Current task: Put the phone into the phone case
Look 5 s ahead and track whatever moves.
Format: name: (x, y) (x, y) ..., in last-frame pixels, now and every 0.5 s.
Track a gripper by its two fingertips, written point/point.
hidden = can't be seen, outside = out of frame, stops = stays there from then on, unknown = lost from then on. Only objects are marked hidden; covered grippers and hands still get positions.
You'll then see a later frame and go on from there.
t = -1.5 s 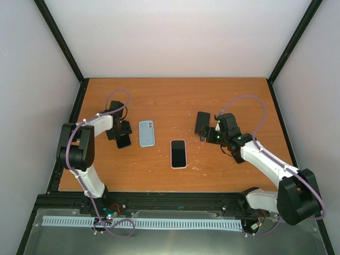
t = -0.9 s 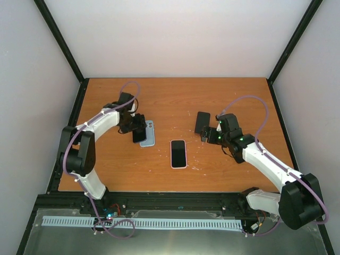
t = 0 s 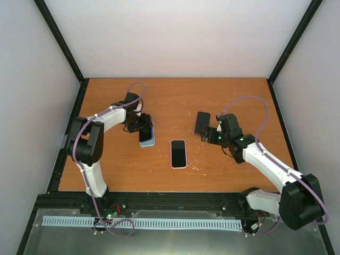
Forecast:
black phone with purple edge: (146, 129) (146, 130) (147, 131) (147, 131) (147, 131) (150, 131) (148, 132) (147, 133) (146, 134) (146, 135) (149, 136)
robot's left gripper: (140, 130)/(152, 126) (139, 130)/(153, 126) (138, 129)/(151, 124) (131, 126)/(142, 121) (139, 133)/(146, 129) (138, 133)/(144, 129) (139, 135)/(143, 132) (143, 140)/(146, 137) (142, 142)/(147, 138) stops
robot's right gripper: (201, 132)/(217, 136) (200, 133)/(216, 136) (198, 134)/(213, 137) (186, 131)/(195, 133) (163, 128)/(170, 129) (154, 130)/(161, 131) (147, 130)/(154, 131) (147, 129)/(154, 132) (148, 132)/(154, 135) (145, 128)/(150, 132) (144, 135)/(149, 138)

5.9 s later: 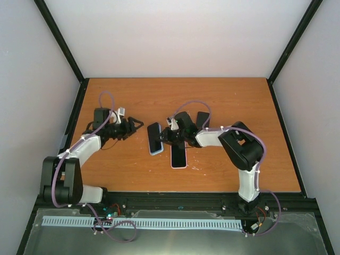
black phone with purple edge: (155, 138) (159, 131) (159, 127) (159, 126) (159, 127) (156, 129) (154, 130) (153, 131) stops
light blue phone case: (156, 139) (159, 132) (160, 128) (159, 127) (161, 128) (158, 129) (156, 129) (155, 130) stops
robot's left gripper: (135, 130)/(142, 124) (136, 111)/(141, 109) (146, 116)/(145, 119) (148, 116)/(147, 117) (141, 103)/(147, 101) (134, 109)/(139, 106) (141, 116)/(146, 113) (143, 115)/(147, 112) (146, 117)/(150, 115) (146, 118)/(150, 116) (138, 110)/(147, 107)
robot's right gripper: (155, 139)/(157, 139) (162, 135)/(162, 134) (163, 130)/(163, 129) (161, 130)/(162, 129) (163, 127)/(164, 126) (155, 133)/(157, 132) (154, 132)/(156, 130) (153, 133)/(155, 131) (154, 134)/(156, 132) (154, 135)/(156, 133) (155, 136)/(157, 135)

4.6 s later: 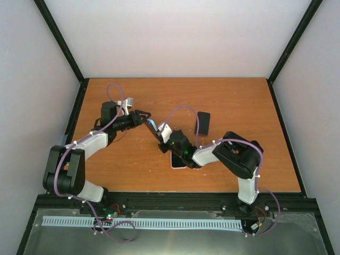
black phone with purple edge: (155, 132) (154, 133) (154, 135) (153, 138) (155, 137) (160, 140) (165, 135) (162, 134) (161, 135) (160, 136) (162, 137)
light blue phone case: (157, 132) (156, 133) (156, 135) (155, 136) (157, 137) (161, 139) (166, 134) (162, 134) (161, 135) (160, 136) (162, 137)
robot's left gripper: (146, 117)/(150, 115) (137, 111)/(145, 108) (144, 120)/(149, 118) (147, 123)/(152, 120) (149, 121)/(154, 118) (137, 107)/(144, 104) (145, 120)/(144, 123) (148, 123)/(146, 126) (148, 122)/(146, 124) (148, 123)/(148, 123) (151, 124)/(151, 124)
robot's right gripper: (155, 134)/(157, 133) (156, 138)/(157, 136) (155, 138)/(157, 136) (154, 141)/(157, 138) (155, 140)/(157, 139) (162, 142)/(163, 141) (169, 137)/(169, 135) (164, 136)/(165, 135) (164, 137)/(164, 135) (163, 138)/(164, 136) (163, 136)/(165, 134)

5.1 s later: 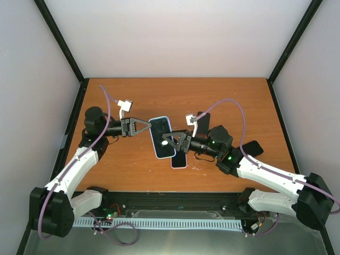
black phone with purple edge: (162, 138) (162, 141) (162, 143) (163, 139) (164, 132) (164, 127) (163, 123) (158, 123) (150, 126) (144, 130) (144, 130)
light blue phone case: (162, 138) (162, 141) (162, 143) (163, 139) (164, 132) (164, 127) (163, 123) (158, 123) (150, 126) (144, 130) (144, 130)
robot's left gripper: (151, 125)/(151, 125) (152, 129)/(152, 129) (152, 130)/(152, 130) (152, 130)/(152, 130) (153, 136)/(153, 134) (155, 136)/(154, 135) (155, 130)/(155, 130) (146, 123)/(147, 122) (138, 129)/(139, 128) (136, 136)/(141, 130) (130, 132)/(140, 123)
robot's right gripper: (163, 135)/(166, 133) (164, 129)/(167, 129) (165, 128)/(167, 127) (163, 124)/(164, 124) (172, 112)/(173, 112) (170, 111)/(171, 111) (170, 109)/(174, 112) (187, 115)/(201, 122) (205, 130)/(223, 139) (229, 138)/(239, 146) (238, 146)/(243, 150)

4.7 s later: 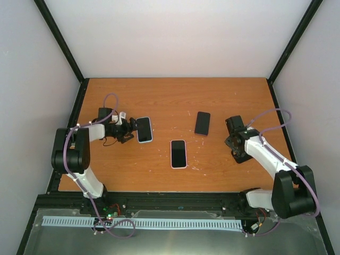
black phone case: (247, 152) (247, 152) (247, 152) (226, 151) (214, 151) (208, 152) stops
robot's left gripper: (133, 135)/(142, 126) (128, 127)/(139, 120) (127, 128)/(139, 122) (125, 129)/(138, 124) (125, 129)/(137, 124) (126, 129)/(138, 124) stops
robot's right gripper: (234, 143)/(240, 148) (238, 148)/(242, 151) (237, 147)/(240, 149) (219, 149)/(219, 149) (197, 157)/(200, 157) (192, 144)/(204, 145) (196, 123)/(215, 124) (193, 122)/(210, 123) stops

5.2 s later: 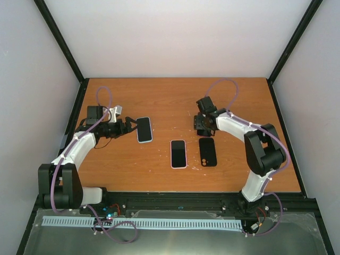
black phone with red edge: (204, 124) (208, 138) (210, 148) (210, 152) (212, 156) (213, 156) (214, 156) (214, 156) (213, 154) (210, 156) (207, 157)
robot's right gripper: (197, 124)/(211, 124) (204, 145)/(218, 144) (202, 148)/(216, 147) (202, 152)/(216, 151) (203, 155)/(215, 153) (203, 152)/(220, 150) (204, 152)/(222, 150) (204, 154)/(220, 152) (204, 150)/(218, 149) (201, 151)/(216, 153) (199, 153)/(214, 156)

